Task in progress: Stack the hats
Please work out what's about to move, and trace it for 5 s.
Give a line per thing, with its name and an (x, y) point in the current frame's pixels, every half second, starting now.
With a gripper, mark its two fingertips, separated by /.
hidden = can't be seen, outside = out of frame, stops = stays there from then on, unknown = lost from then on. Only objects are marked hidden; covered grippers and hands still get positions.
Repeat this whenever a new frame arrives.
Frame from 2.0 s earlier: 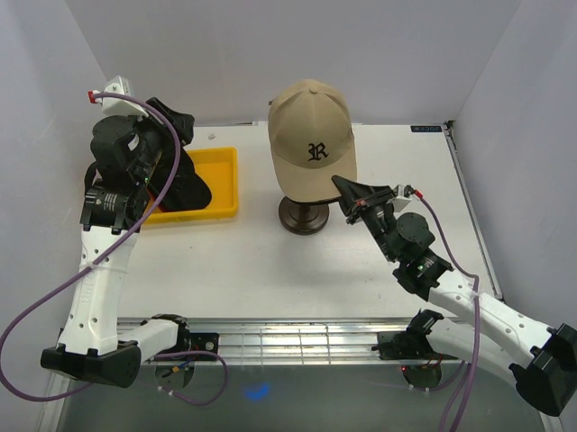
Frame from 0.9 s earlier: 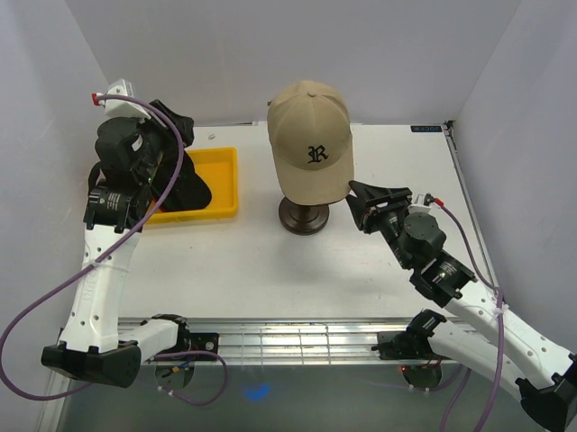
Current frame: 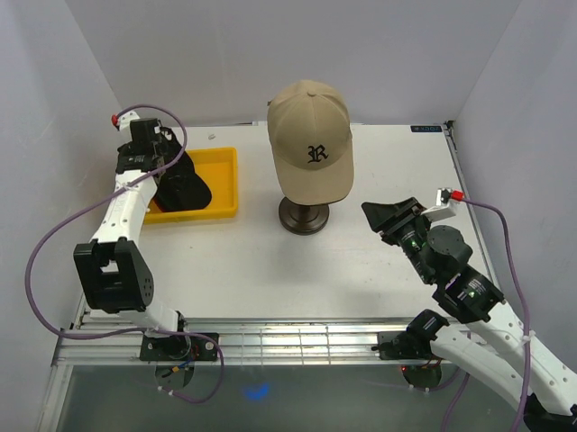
black NY cap: (179, 174) (179, 174) (179, 174) (181, 169) (184, 141) (181, 131) (180, 131) (187, 154) (193, 168) stops
robot's left gripper: (147, 169)/(163, 158) (152, 174)/(167, 165) (159, 176)/(165, 172) (164, 171)/(164, 171) (162, 143)/(162, 143) (155, 132)/(155, 132) (153, 136)/(153, 136) (158, 160)/(158, 160) (163, 179)/(163, 179) stops
robot's right gripper: (363, 203)/(371, 209) (356, 205)/(365, 208) (348, 206)/(358, 209) (345, 206)/(352, 207) (337, 196)/(346, 195) (327, 167)/(340, 161) (218, 195)/(237, 177) (200, 239)/(217, 210) (193, 245)/(207, 216) (195, 231)/(204, 211) (197, 208)/(198, 207)

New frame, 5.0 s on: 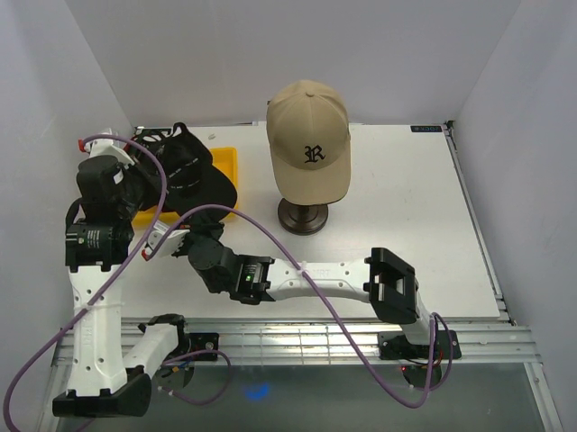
black NY cap: (192, 172) (194, 174) (180, 171) (222, 72) (280, 63) (311, 75) (310, 88) (311, 96) (312, 101) (311, 105) (311, 110)
robot's left gripper: (166, 179)/(166, 179) (151, 149)/(173, 138) (120, 80)/(145, 66) (106, 91)/(128, 77) (151, 135)/(170, 119) (156, 140)/(176, 125) (156, 141)/(177, 126) (158, 142)/(179, 128) (161, 144)/(181, 129) stops
robot's right gripper: (197, 208)/(198, 207) (202, 201)/(202, 201) (206, 192)/(206, 192) (247, 102)/(248, 102) (299, 96)/(300, 97) (334, 102)/(333, 103) (329, 112)/(329, 112) (326, 126)/(326, 126) (329, 135)/(329, 135) (329, 137)/(329, 138) (326, 141)/(326, 141)

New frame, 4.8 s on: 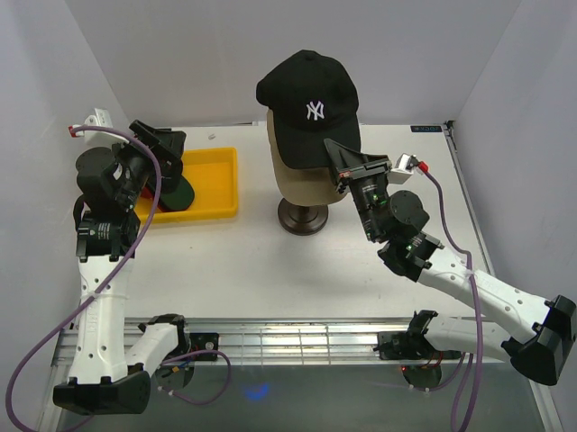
black NY cap: (310, 107) (311, 116) (311, 119) (311, 123) (314, 131) stops
robot's right gripper: (327, 139)/(327, 140) (328, 150)/(328, 150) (327, 151)/(327, 152) (326, 155)/(326, 155) (329, 167)/(329, 167) (336, 169)/(335, 169) (339, 166)/(336, 175) (347, 171)/(347, 177) (350, 169)/(350, 174) (349, 166)/(349, 172) (351, 166)/(351, 176)

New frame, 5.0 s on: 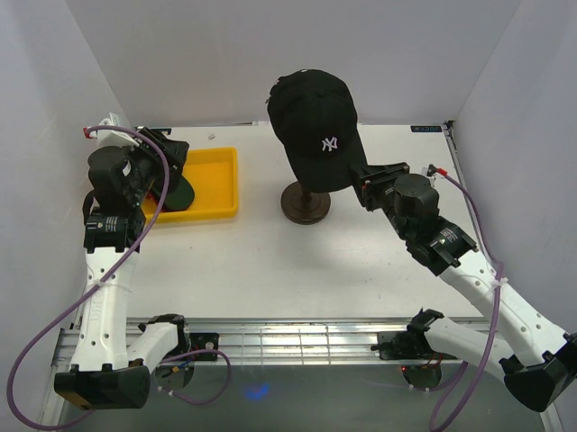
robot's left gripper: (170, 154)/(186, 143) (170, 154)/(186, 143) (163, 156)/(181, 144) (152, 178)/(171, 164) (143, 181)/(161, 168) (140, 184)/(156, 172) (141, 183)/(157, 172) (141, 177)/(157, 165) (142, 178)/(158, 167) (147, 183)/(161, 172) (155, 182)/(155, 182)
robot's right gripper: (350, 166)/(351, 175) (360, 188)/(365, 201) (366, 191)/(375, 207) (352, 224)/(367, 231) (339, 233)/(354, 236) (336, 235)/(351, 237) (335, 235)/(350, 237) stops

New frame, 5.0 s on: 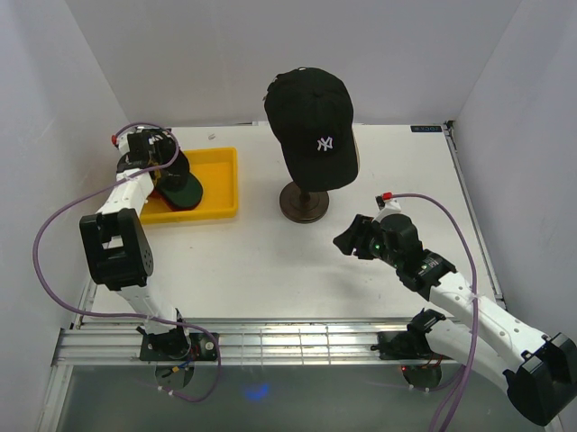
green NY cap: (171, 171) (175, 162) (177, 150) (177, 132) (185, 142) (191, 152) (196, 160) (198, 162) (196, 167) (199, 169) (206, 174)
robot's left gripper: (155, 181)/(155, 181) (158, 170)/(158, 170) (156, 154)/(156, 154) (154, 147)/(154, 147) (159, 158)/(159, 158) (164, 170)/(164, 170) (167, 175)/(167, 175) (170, 177)/(170, 177) (171, 176)/(171, 176) (170, 174)/(179, 169) (163, 162)/(182, 153)
robot's right gripper: (334, 239)/(349, 241) (335, 235)/(350, 235) (339, 223)/(354, 219) (354, 189)/(371, 180) (244, 215)/(262, 188) (206, 235)/(219, 206) (194, 235)/(203, 207) (196, 215)/(205, 191) (199, 198)/(199, 196) (205, 195)/(205, 195) (213, 195)/(213, 195)

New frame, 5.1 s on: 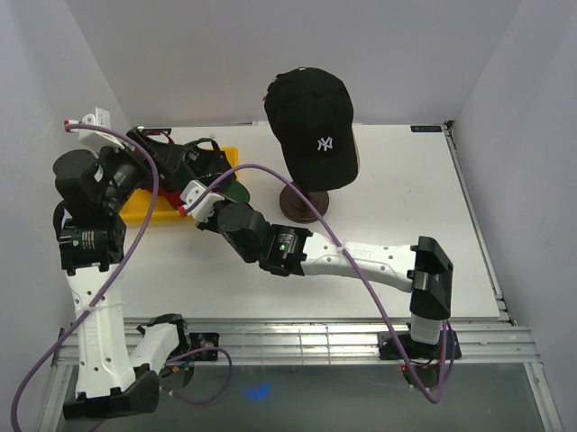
green NY cap: (207, 175) (198, 168) (217, 104) (231, 67) (306, 47) (308, 63) (312, 80) (315, 94) (315, 102) (316, 107) (316, 108)
robot's left gripper: (162, 154)/(182, 146) (148, 125)/(170, 117) (99, 103)/(119, 83) (125, 135)/(143, 116) (132, 142)/(150, 124) (137, 144)/(155, 127) (139, 146)/(157, 129) (140, 148)/(158, 131) (141, 150)/(159, 134) stops
robot's right gripper: (214, 197)/(214, 197) (213, 187)/(213, 187) (243, 124)/(243, 124) (260, 90)/(260, 90) (330, 69)/(330, 69) (335, 84)/(335, 84) (336, 105)/(336, 105) (338, 120)/(338, 120) (338, 130)/(338, 130) (339, 138)/(339, 138) (339, 140)/(339, 140)

